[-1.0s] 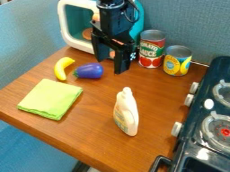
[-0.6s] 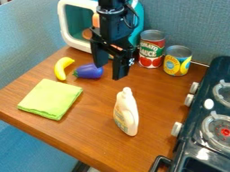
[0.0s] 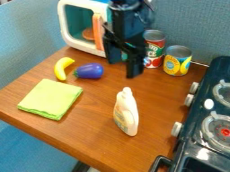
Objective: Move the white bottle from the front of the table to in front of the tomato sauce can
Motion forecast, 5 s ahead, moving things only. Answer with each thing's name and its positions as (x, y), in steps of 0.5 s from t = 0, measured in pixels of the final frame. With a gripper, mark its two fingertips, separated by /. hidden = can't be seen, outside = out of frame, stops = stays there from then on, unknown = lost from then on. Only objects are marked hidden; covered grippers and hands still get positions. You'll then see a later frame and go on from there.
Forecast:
white plastic bottle: (126, 113) (126, 113) (126, 113) (126, 113) (129, 101) (136, 72) (142, 67) (140, 72) (138, 75) stops
black robot gripper: (114, 62)/(133, 76) (120, 77)/(137, 93) (119, 85)/(135, 101) (121, 89)/(133, 99) (125, 80)/(134, 86) (131, 52)/(141, 57) (138, 47)/(147, 52) (137, 54)/(146, 58) (132, 56)/(144, 61) (127, 55)/(144, 62) (117, 53)/(135, 61)

